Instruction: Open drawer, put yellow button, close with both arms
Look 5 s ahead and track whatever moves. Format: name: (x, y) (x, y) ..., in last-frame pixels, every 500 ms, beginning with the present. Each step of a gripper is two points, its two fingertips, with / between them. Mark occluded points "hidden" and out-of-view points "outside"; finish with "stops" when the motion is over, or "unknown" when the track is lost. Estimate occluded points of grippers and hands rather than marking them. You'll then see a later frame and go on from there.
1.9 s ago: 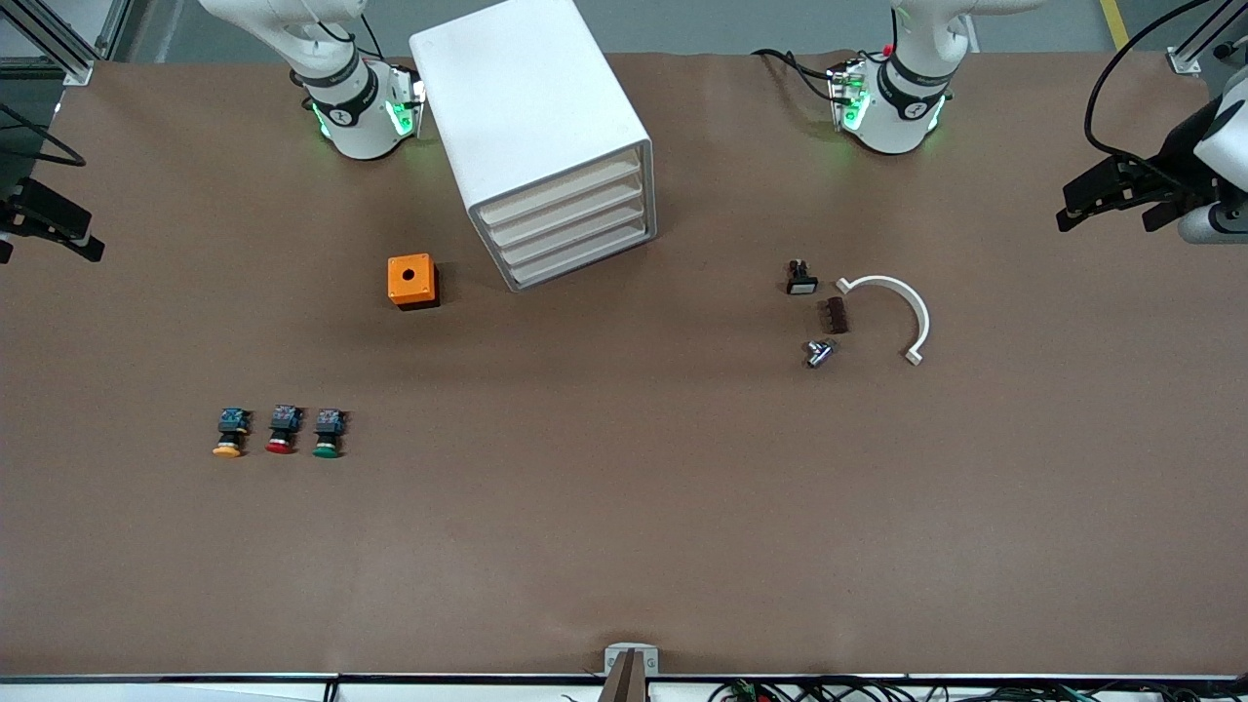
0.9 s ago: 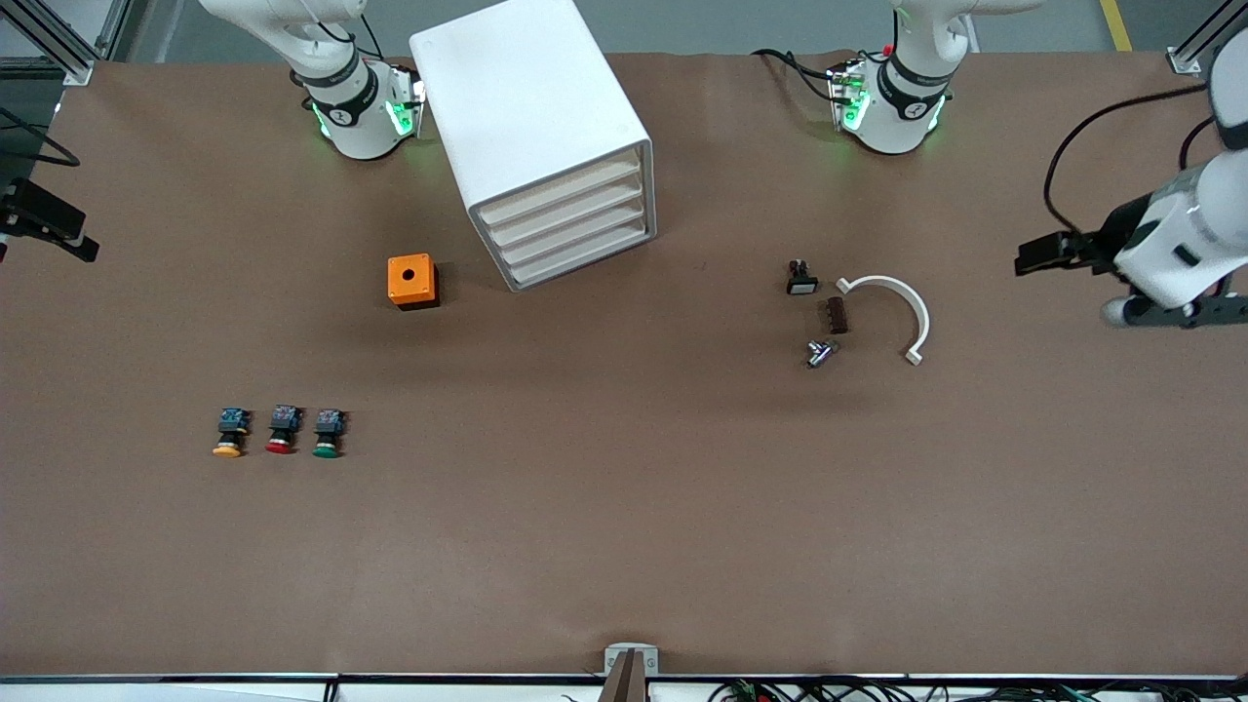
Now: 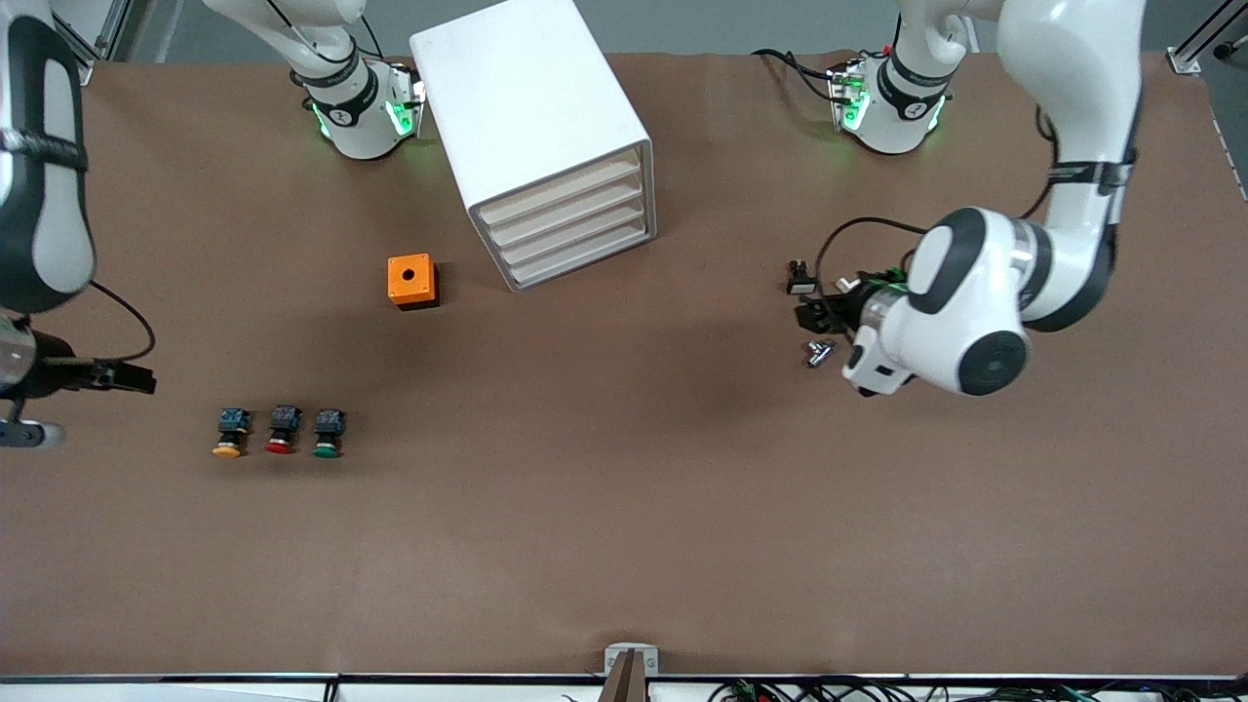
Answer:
yellow push button: (232, 431) (232, 431) (232, 431) (233, 431) (234, 432) (219, 435) (207, 427) (263, 397) (345, 356) (432, 288) (517, 254)
white drawer: (536, 123) (536, 123) (536, 123) (536, 123) (536, 123) (536, 123) (551, 160) (572, 206) (577, 224) stops
robot's left gripper: (800, 300)/(853, 277) (692, 301)/(725, 253) (639, 268)/(651, 220) (602, 221)/(611, 177) (588, 189)/(594, 160) (584, 170)/(586, 160) (597, 197)/(599, 187) (631, 248)/(633, 238) (636, 259)/(638, 245) (652, 320)/(673, 268) (681, 330)/(721, 281)
robot's right gripper: (83, 385)/(151, 388) (139, 417)/(197, 417) (192, 427)/(243, 426) (214, 424)/(254, 422) (227, 421)/(249, 420) (216, 426)/(239, 425) (197, 414)/(222, 414) (271, 375)/(295, 383) (356, 329)/(378, 345) (459, 257)/(476, 279) (537, 230)/(551, 253)

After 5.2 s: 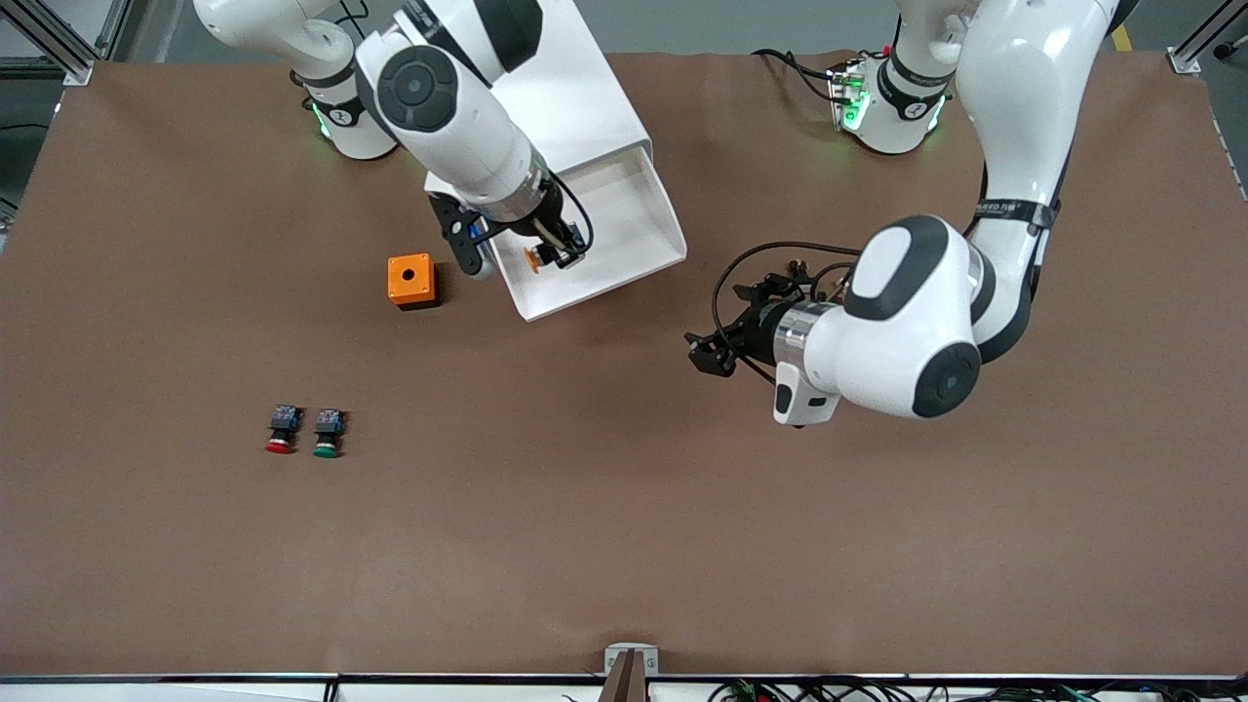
yellow push button: (548, 252) (560, 258) (572, 264) (577, 271) (581, 269) (569, 248) (555, 225) (544, 203) (540, 189) stops
white drawer: (577, 226) (577, 226) (577, 226) (577, 226) (577, 226) (567, 203) (556, 176) (545, 149) (538, 128) stops
robot's left gripper: (689, 338)/(733, 293) (677, 365)/(727, 330) (677, 376)/(729, 345) (666, 371)/(720, 343) (643, 347)/(697, 323) (604, 305)/(659, 287) (574, 268)/(625, 245) (557, 242)/(606, 215) (547, 224)/(594, 197) (550, 236)/(597, 207) (647, 303)/(701, 272)
robot's right gripper: (564, 232)/(577, 255) (583, 240)/(593, 262) (589, 249)/(599, 271) (582, 247)/(599, 288) (481, 263)/(510, 316) (342, 296)/(385, 341) (230, 325)/(287, 354) (126, 323)/(197, 333) (72, 309)/(149, 310) (14, 278)/(99, 277) (9, 275)/(94, 275)

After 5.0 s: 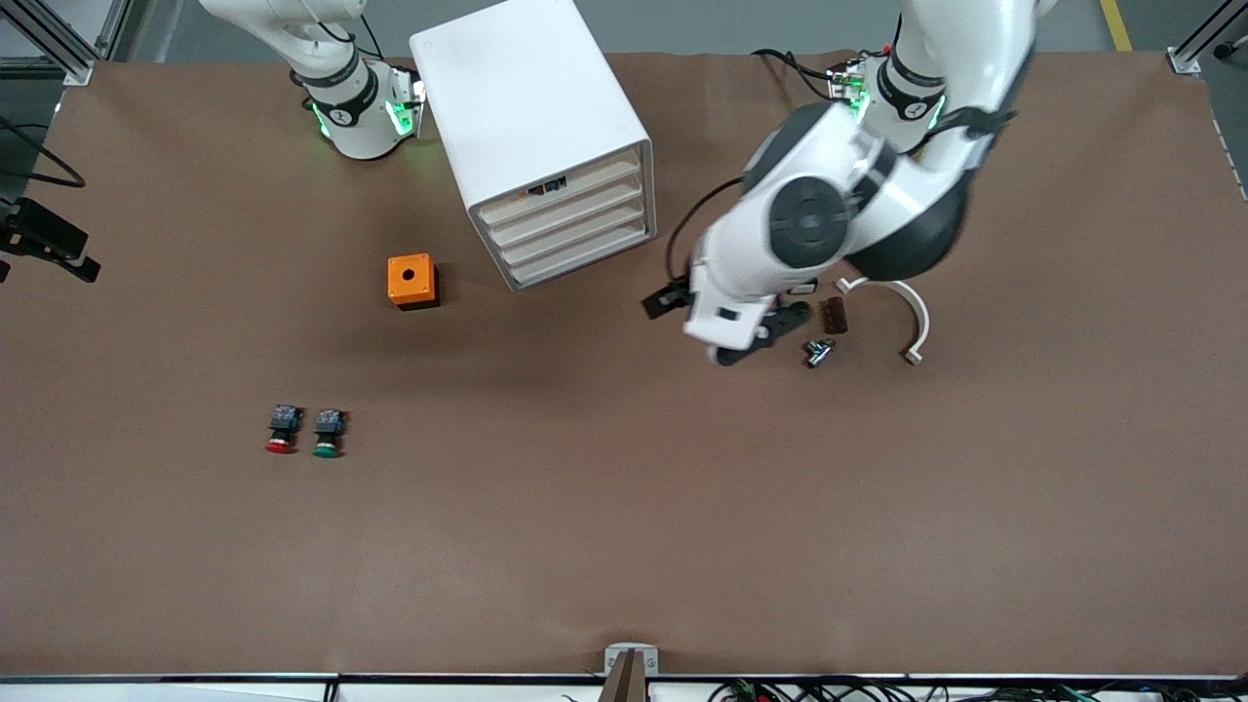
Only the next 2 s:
robot's left gripper: (661, 304)/(716, 274) (840, 286)/(906, 268) (1014, 248)/(1087, 247) (1061, 268)/(1135, 266) (1068, 258)/(1148, 259)

